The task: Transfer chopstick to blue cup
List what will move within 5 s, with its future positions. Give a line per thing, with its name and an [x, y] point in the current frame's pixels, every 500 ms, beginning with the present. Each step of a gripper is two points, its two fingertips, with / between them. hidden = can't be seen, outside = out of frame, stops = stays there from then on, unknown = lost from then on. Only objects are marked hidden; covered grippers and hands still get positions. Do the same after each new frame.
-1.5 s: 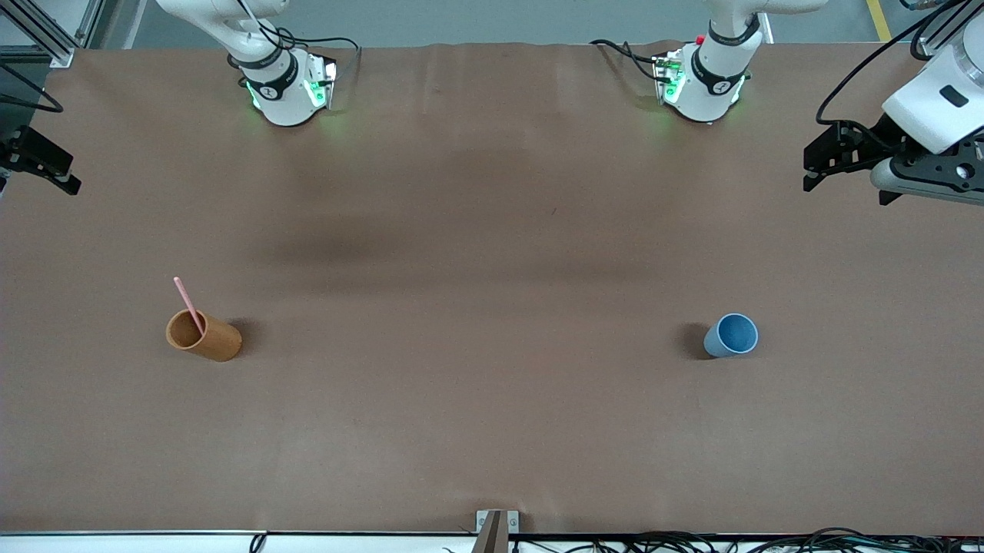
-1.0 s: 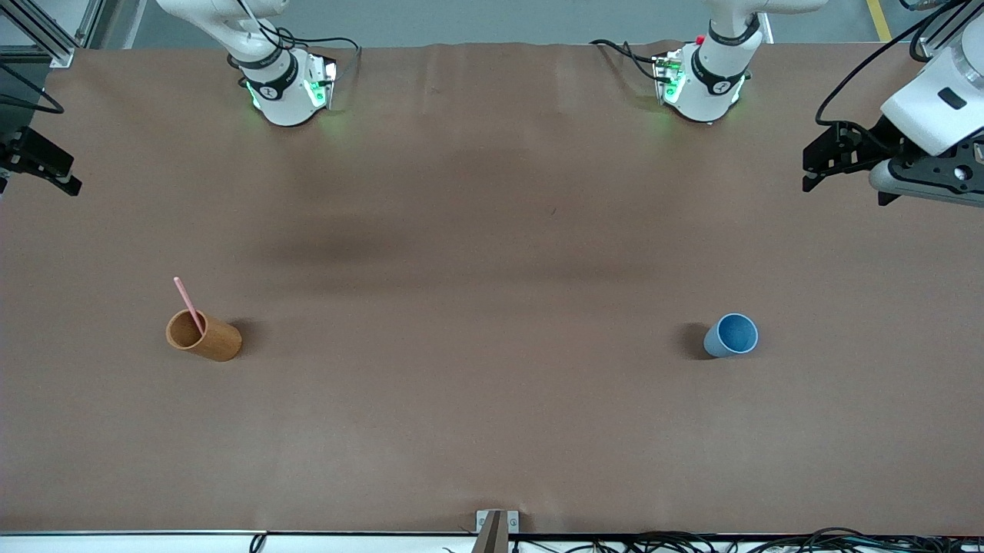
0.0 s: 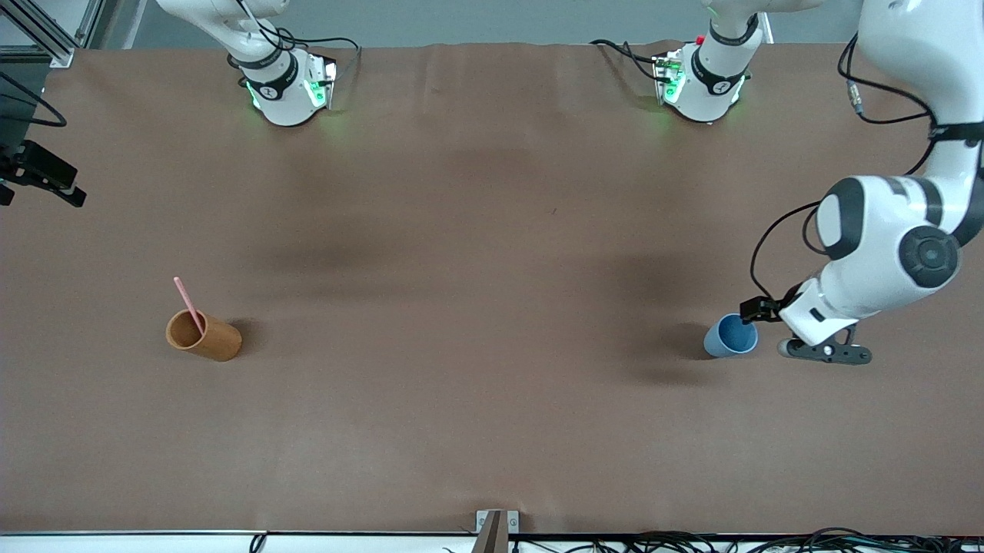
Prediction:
blue cup: [732, 335] [733, 333] [730, 331] [650, 315] [571, 304] [509, 302] stops
robot's left gripper: [748, 320]/[795, 326] [736, 328]/[767, 331] [756, 336]/[758, 336] [723, 327]/[726, 327] [566, 292]/[568, 292] [525, 295]/[528, 294] [521, 299]/[524, 298] [517, 311]/[545, 301] [652, 303]/[708, 298] [788, 242]/[854, 254] [799, 167]/[868, 180]
robot's right gripper: [13, 199]/[80, 201] [13, 201]/[79, 202] [12, 201]/[79, 203] [12, 201]/[79, 203] [11, 202]/[77, 204] [7, 206]/[73, 209] [9, 220]/[74, 224] [54, 270]/[111, 274] [94, 306]/[146, 309] [126, 325]/[174, 327] [148, 295]/[189, 297]

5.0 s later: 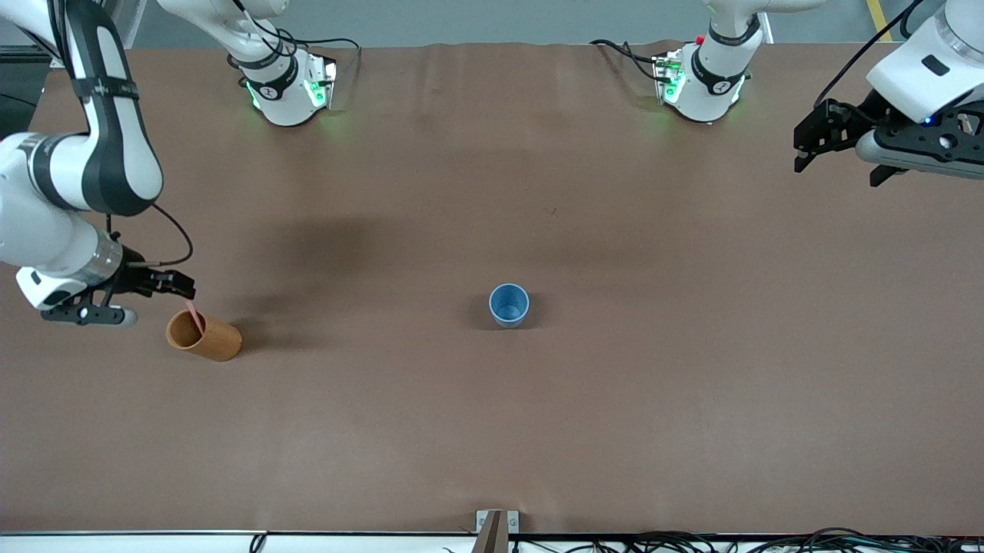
pink chopstick: [197, 318] [195, 316] [194, 313] [193, 313] [192, 313] [166, 307] [136, 299] [211, 278] [293, 262] [374, 261] [456, 259]
robot's left gripper: [799, 168]/[869, 180] [803, 182]/[872, 194] [811, 179]/[881, 192] stops
robot's right gripper: [150, 292]/[189, 294] [165, 273]/[188, 274] [157, 282]/[177, 284] [162, 282]/[179, 284] [169, 282]/[176, 283] [168, 282]/[172, 283] [104, 257]/[109, 258] [121, 232]/[126, 232] [307, 206]/[312, 206] [436, 228]/[441, 229] [467, 218]/[472, 218]

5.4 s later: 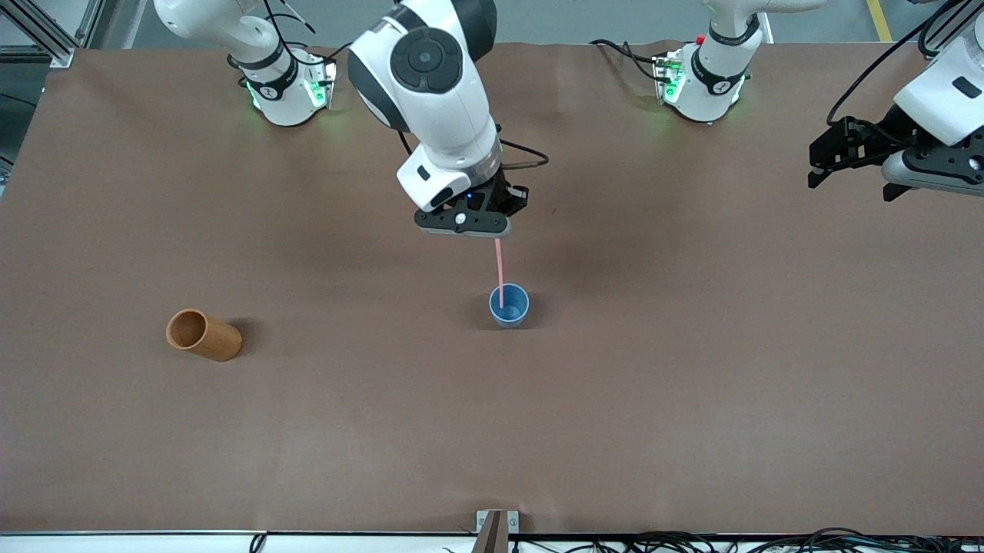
robot's right gripper: [492, 220]/[497, 220] [499, 228]/[503, 228] [501, 236]/[506, 237] [501, 246]/[515, 247] [453, 260]/[503, 263] [239, 264]/[300, 270] [96, 247]/[161, 253] [44, 193]/[111, 197] outside/[48, 177] outside/[68, 175] [9, 180]/[77, 179]

